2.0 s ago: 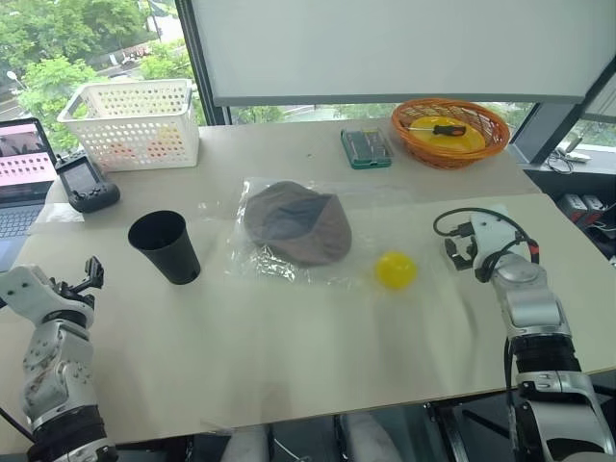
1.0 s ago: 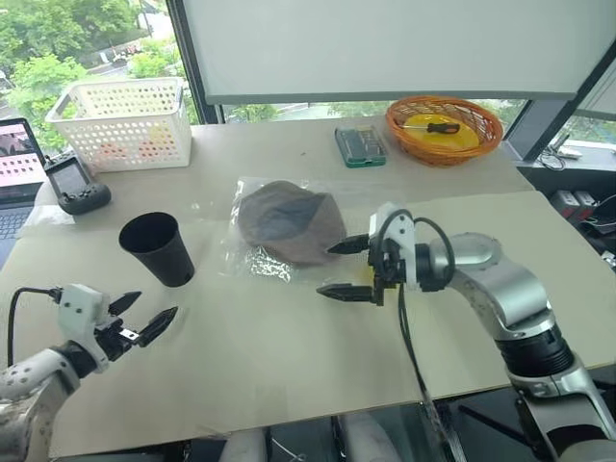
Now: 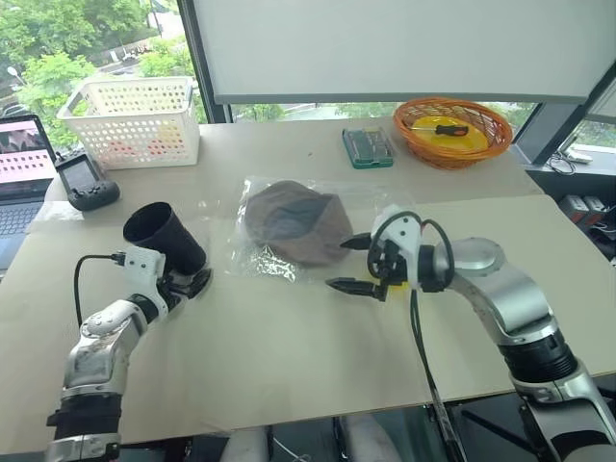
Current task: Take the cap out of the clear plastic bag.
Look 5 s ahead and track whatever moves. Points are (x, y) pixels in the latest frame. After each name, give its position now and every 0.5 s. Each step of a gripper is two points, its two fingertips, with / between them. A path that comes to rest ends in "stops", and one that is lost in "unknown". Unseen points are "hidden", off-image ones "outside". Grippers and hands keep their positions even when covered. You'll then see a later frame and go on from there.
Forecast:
black plastic cup: (167, 239) (188, 237) (192, 238) (192, 222) (177, 156) (173, 183) (172, 187) (168, 194) stops
left gripper: (211, 269)/(171, 258) (218, 261)/(177, 253) (222, 256)/(185, 248) (222, 246)/(186, 238) (204, 183)/(171, 179) (203, 203)/(170, 199) (206, 206)/(170, 201) (202, 220)/(167, 215) (213, 242)/(177, 232) (234, 271)/(207, 235) (255, 286)/(233, 247)
right gripper: (325, 281)/(340, 245) (326, 279)/(342, 244) (327, 278)/(343, 243) (328, 277)/(344, 241) (330, 277)/(347, 244) (336, 278)/(357, 245) (338, 276)/(359, 244) (336, 273)/(357, 240) (345, 265)/(365, 234) (373, 256)/(397, 231) (382, 273)/(409, 248)

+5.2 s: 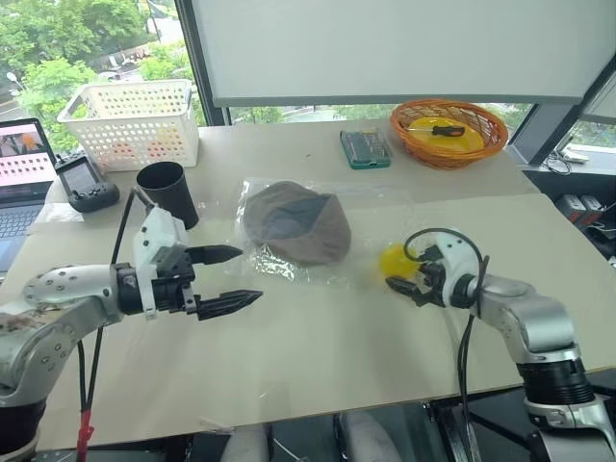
yellow ball: (398, 263) (408, 238) (419, 208) (429, 178) (437, 189) (445, 205) (461, 210) (477, 211) (473, 213) (468, 215) (468, 215)
left gripper: (263, 293)/(244, 251) (263, 291)/(242, 250) (262, 288)/(241, 249) (262, 286)/(240, 248) (265, 286)/(239, 250) (269, 286)/(242, 251) (250, 275)/(222, 247) (216, 261)/(183, 242) (216, 263)/(183, 246) (216, 265)/(184, 249) (213, 266)/(180, 251)
right gripper: (386, 280)/(414, 255) (390, 253)/(420, 231) (399, 221)/(429, 203) (408, 189)/(439, 174) (416, 193)/(446, 180) (422, 184)/(452, 171) (379, 185)/(408, 168) (303, 232)/(326, 211) (286, 253)/(296, 224) (269, 273)/(266, 238) (266, 265)/(267, 241)

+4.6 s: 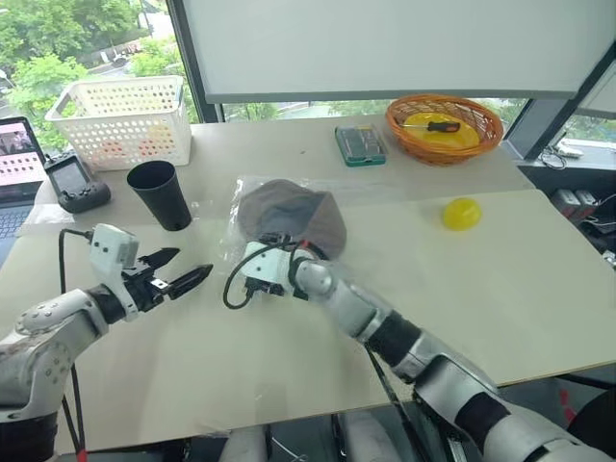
yellow ball: (468, 215) (468, 215) (468, 215) (468, 215) (468, 215) hidden hidden (451, 211) (453, 211) (458, 212) (473, 217)
brown flat cap: (297, 223) (296, 223) (295, 223) (292, 251) (306, 277) (318, 248) (320, 235) (315, 233) (316, 232) (319, 232) (330, 232)
clear plastic bag: (318, 231) (322, 228) (327, 225) (317, 245) (316, 260) (336, 232) (337, 223) (327, 222) (327, 221) (325, 223) (338, 222)
left gripper: (213, 265)/(180, 249) (213, 266)/(180, 251) (213, 267)/(179, 252) (218, 270)/(186, 256) (225, 272)/(194, 257) (228, 273)/(198, 258) (230, 274)/(200, 259) (234, 273)/(205, 258) (239, 271)/(211, 256) (261, 294)/(240, 265) (273, 293)/(252, 262)
right gripper: (264, 271)/(265, 238) (267, 264)/(267, 242) (269, 256)/(270, 246) (292, 282)/(293, 277) (330, 315)/(330, 308) (336, 287)/(336, 281) (336, 272)/(336, 267) (339, 272)/(340, 259) (386, 284)/(368, 263) (406, 272)/(391, 235) (348, 278)/(342, 244)

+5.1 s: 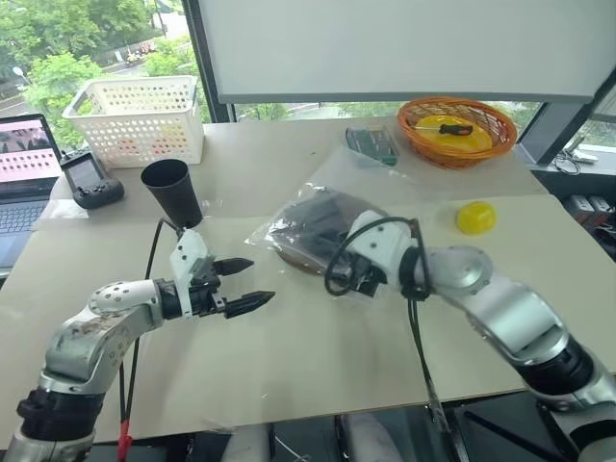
brown flat cap: (332, 232) (330, 232) (330, 232) (330, 232) (331, 232) (332, 232) (333, 226) (338, 219) (343, 212) (326, 232) (305, 250)
clear plastic bag: (341, 221) (338, 221) (342, 213) (344, 211) (345, 210) (346, 209) (346, 207) (348, 206) (350, 204) (342, 209) (328, 213)
left gripper: (275, 293)/(254, 262) (282, 295)/(262, 265) (294, 297)/(274, 266) (300, 297)/(279, 266) (310, 281)/(290, 254) (321, 260)/(304, 240) (328, 245)/(316, 230) (331, 238)/(323, 228) (334, 231)/(330, 226) (313, 263)/(311, 259) (283, 283)/(281, 279)
right gripper: (337, 279)/(332, 246) (329, 269)/(326, 250) (309, 246)/(309, 239) (303, 238)/(304, 233) (302, 236)/(302, 231) (301, 235)/(302, 230) (300, 235)/(301, 230) (301, 236)/(302, 231) (301, 237)/(302, 232) (297, 240)/(298, 235) (294, 243)/(295, 238)

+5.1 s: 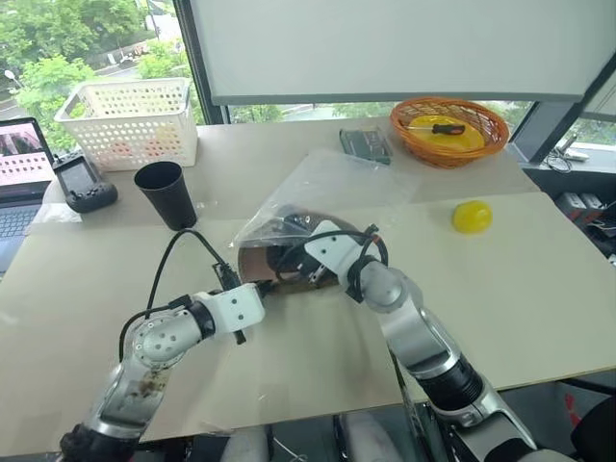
yellow ball: (472, 217) (466, 216) (459, 214) (467, 215) (467, 215) (468, 215) (470, 216) (477, 218) stops
brown flat cap: (300, 253) (273, 271) (292, 287) (243, 286) (221, 262) (206, 211) (221, 186) (279, 188) (287, 211) (289, 215) (289, 217)
clear plastic bag: (325, 214) (314, 217) (311, 212) (311, 210) (313, 207) (319, 202) (320, 200) (329, 203) (332, 212) stops
left gripper: (277, 286)/(275, 282) (254, 303)/(251, 297) (255, 318)/(253, 312) (185, 308)/(182, 302) (162, 268)/(158, 262) (140, 209)/(137, 203) (158, 192)/(155, 185) (251, 197)/(248, 192) (274, 217)/(270, 213) (292, 244)/(288, 242) (308, 260)/(273, 238)
right gripper: (294, 244)/(295, 239) (292, 247)/(293, 243) (318, 241)/(319, 236) (321, 242)/(321, 237) (318, 241)/(319, 236) (317, 239)/(318, 234) (317, 240)/(318, 235) (334, 245)/(335, 241) (344, 269)/(345, 265) (349, 269)/(350, 265) (348, 290)/(350, 249)

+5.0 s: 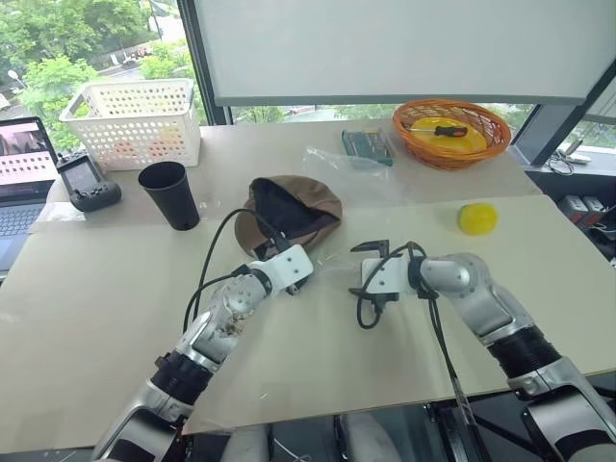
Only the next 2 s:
clear plastic bag: (336, 213) (338, 210) (341, 207) (360, 209) (374, 212)
left gripper: (308, 260)/(273, 238) (285, 260)/(245, 238) (255, 256)/(215, 238) (147, 267)/(108, 270) (98, 271)/(60, 286)
right gripper: (348, 290)/(350, 249) (362, 275)/(376, 246) (380, 251)/(408, 234) (439, 241)/(470, 226) (469, 233)/(500, 221)

